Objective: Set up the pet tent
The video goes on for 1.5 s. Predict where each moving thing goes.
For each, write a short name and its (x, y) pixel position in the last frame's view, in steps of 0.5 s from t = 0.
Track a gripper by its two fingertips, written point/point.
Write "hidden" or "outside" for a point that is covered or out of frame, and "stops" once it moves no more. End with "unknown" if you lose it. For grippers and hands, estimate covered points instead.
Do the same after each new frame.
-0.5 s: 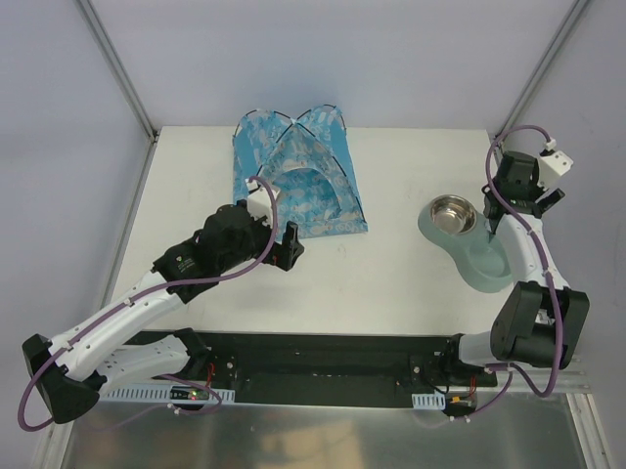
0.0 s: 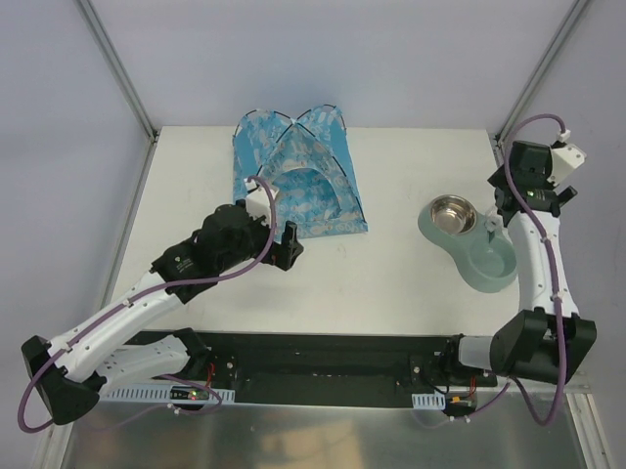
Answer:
robot's left gripper: (270, 229)/(302, 246) (240, 225)/(276, 239) (165, 255)/(205, 259) (131, 275)/(169, 276)
robot's right gripper: (510, 182)/(539, 208) (507, 198)/(534, 231) (497, 236)/(521, 272) (514, 223)/(540, 257)

